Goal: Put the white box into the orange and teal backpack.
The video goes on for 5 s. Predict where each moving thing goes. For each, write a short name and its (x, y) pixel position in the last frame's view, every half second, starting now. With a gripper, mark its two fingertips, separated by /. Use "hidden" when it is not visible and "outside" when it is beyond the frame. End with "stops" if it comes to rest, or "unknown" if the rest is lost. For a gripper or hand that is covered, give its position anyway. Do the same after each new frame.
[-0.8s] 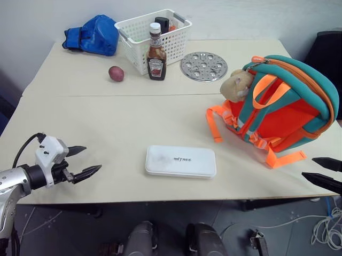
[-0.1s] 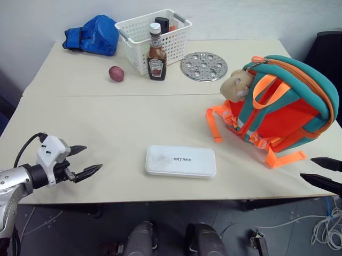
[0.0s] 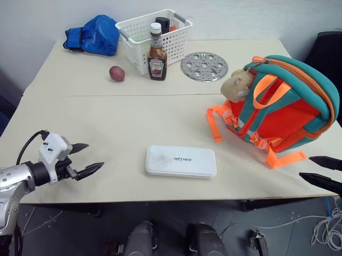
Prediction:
white rectangular box: (181, 161) (181, 161) (183, 161) (185, 161) (185, 161) (182, 159) (180, 155) (172, 149) (148, 128) (137, 112) (135, 100)
orange and teal backpack: (279, 106) (279, 106) (279, 106) (279, 106) (279, 106) (279, 106) (279, 106) (279, 106) (279, 106) (277, 103) (265, 113)
beige plush keychain: (236, 86) (236, 86) (236, 86) (236, 86) (236, 86) (236, 86) (236, 86) (236, 86) (236, 86) (234, 79) (223, 103)
left gripper: (89, 145)/(104, 163) (122, 154)/(128, 162) (145, 162)/(146, 164) (139, 161)/(142, 166) (141, 165)/(144, 166) (161, 163)/(165, 162) (168, 158)/(173, 156) (160, 152)/(163, 150) (139, 135)/(142, 133) (130, 122)/(133, 119) (128, 111)/(130, 108)
right gripper: (308, 158)/(299, 174) (255, 160)/(250, 167) (220, 158)/(219, 160) (219, 155)/(218, 157) (220, 157)/(219, 159) (217, 158)/(216, 160) (215, 160)/(214, 163) (223, 163)/(222, 165) (256, 129)/(241, 137) (251, 108)/(234, 113) (252, 129)/(239, 136)

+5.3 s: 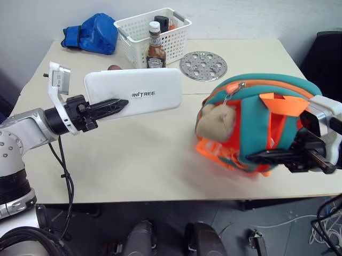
white rectangular box: (134, 93) (162, 82) (175, 102) (193, 113) hidden hidden hidden hidden hidden hidden hidden
orange and teal backpack: (256, 122) (250, 132) (249, 130) (246, 125) (245, 123) (241, 123) (240, 121) (239, 122) (236, 123) (230, 123) (231, 122)
beige plush keychain: (216, 123) (217, 139) (215, 139) (206, 138) (200, 132) (199, 129) (198, 126) (194, 122) (175, 109) (153, 121) (166, 138)
left gripper: (127, 105)/(129, 101) (146, 98)/(150, 94) (161, 111)/(164, 113) (192, 115)/(194, 123) (206, 107)/(207, 119) (180, 96)/(184, 122) (196, 110)/(202, 136) (193, 110)/(199, 126) (170, 96)/(173, 107) (151, 113)/(152, 122) (165, 132)/(165, 140)
right gripper: (255, 147)/(245, 157) (257, 163)/(249, 174) (253, 162)/(245, 173) (245, 156)/(237, 167) (238, 153)/(229, 163) (232, 151)/(223, 161) (228, 149)/(219, 158) stops

